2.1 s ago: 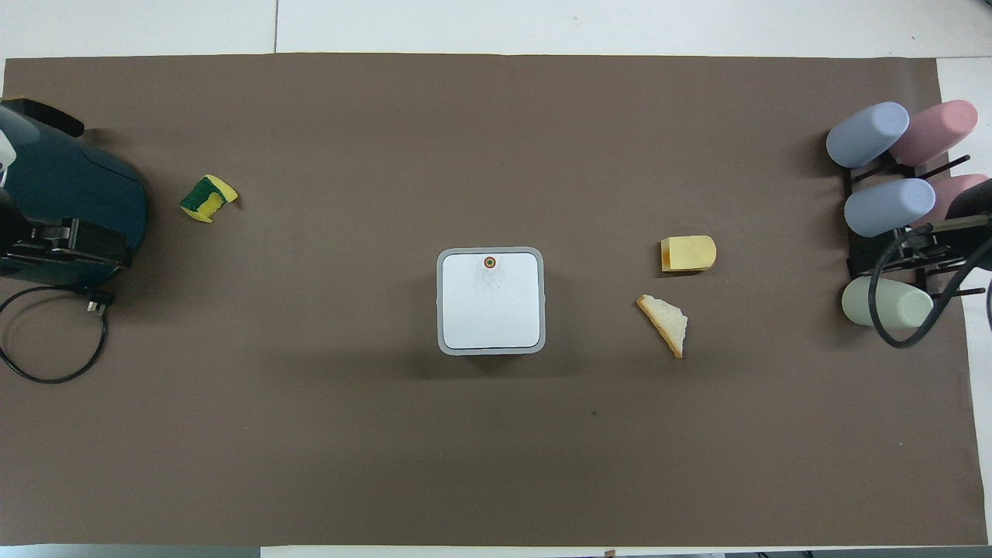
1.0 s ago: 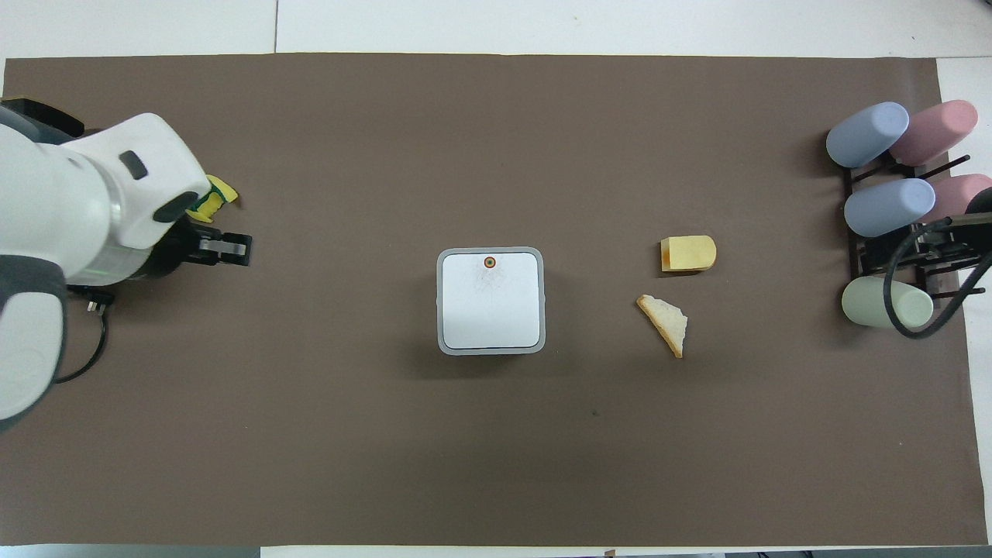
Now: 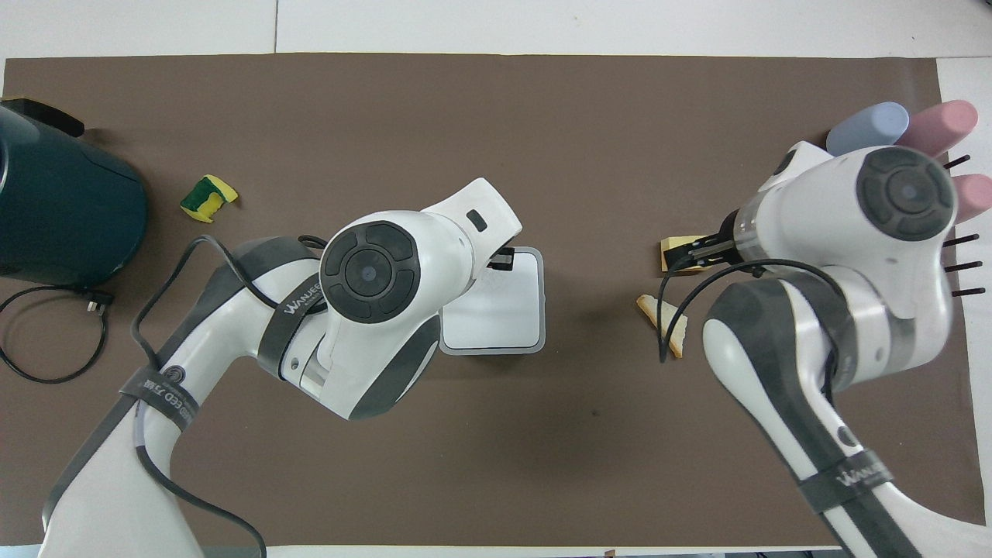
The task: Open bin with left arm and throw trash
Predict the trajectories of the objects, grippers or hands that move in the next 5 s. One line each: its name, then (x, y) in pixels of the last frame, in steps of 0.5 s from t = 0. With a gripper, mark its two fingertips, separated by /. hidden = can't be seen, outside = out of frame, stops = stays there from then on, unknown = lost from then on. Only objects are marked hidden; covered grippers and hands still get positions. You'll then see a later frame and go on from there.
white bin lid: (490, 301) (490, 301) (490, 310) (490, 338) stops
triangular bread slice: (665, 322) (665, 322) (665, 322) (665, 322) (663, 312) (647, 269) (526, 258) (483, 280) (488, 308) stops
green and yellow sponge piece: (208, 197) (208, 197) (208, 197) (208, 197) (208, 197) (208, 197) (208, 197) (208, 197) (210, 204) (228, 212) (309, 241)
robot's left gripper: (475, 246)/(474, 246) (489, 259)/(488, 259) (471, 288)/(470, 288) (342, 298)/(332, 298) (229, 264)/(155, 269) (135, 235)/(52, 242) (190, 187)/(122, 192) (235, 170)/(177, 169) (248, 197)/(203, 193) (221, 203)/(217, 202) (310, 227)/(306, 227)
robot's right gripper: (740, 243)/(679, 258) (699, 278)/(645, 296) (685, 296)/(637, 318) (683, 298)/(642, 326) (668, 308)/(653, 319) (652, 263)/(641, 267) (533, 257)/(524, 256) (488, 280)/(478, 279) (516, 282)/(461, 277) (606, 218)/(547, 234) (682, 223)/(630, 241)

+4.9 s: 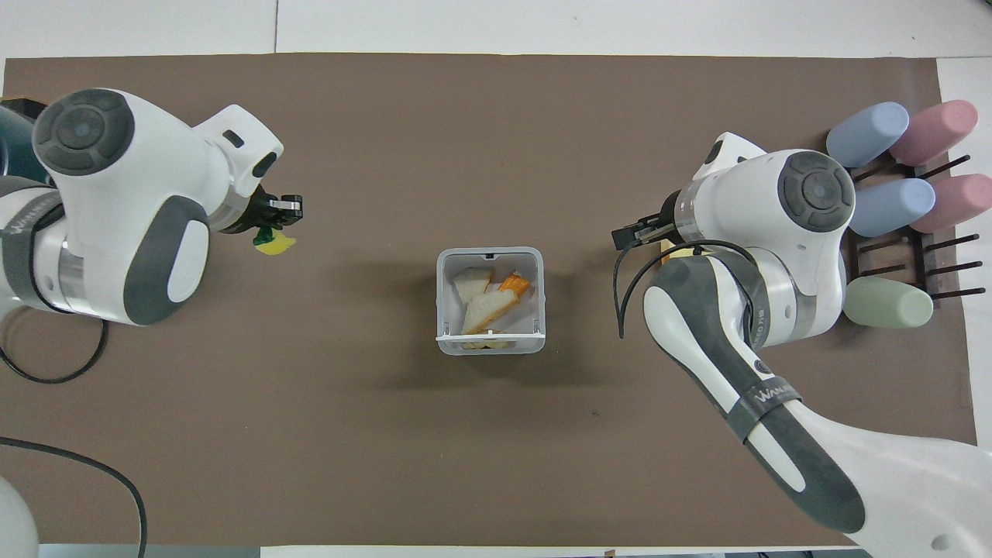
yellow bread chunk: (688, 253) (688, 253) (688, 253) (687, 251) (672, 236) (599, 240) (473, 304) (470, 305) (459, 296) stops
green and yellow sponge piece: (271, 231) (446, 279) (494, 297) (515, 316) stops
robot's left gripper: (275, 219)/(271, 219) (445, 262)/(441, 262) (502, 273)/(473, 277) (509, 284)/(445, 292) (388, 251)/(321, 261) (214, 232)/(142, 236) (132, 235)/(51, 238) (97, 242)/(12, 246) (100, 246)/(16, 249) (105, 248)/(20, 251) (111, 248)/(26, 250)
robot's right gripper: (676, 215)/(623, 233) (699, 223)/(652, 250) (692, 230)/(660, 271) (697, 237)/(677, 273) (686, 239)/(683, 244) (587, 240)/(581, 242) (478, 291)/(472, 291) (506, 288)/(470, 285) (615, 253)/(546, 249) (842, 257)/(761, 251) (885, 273)/(800, 270)

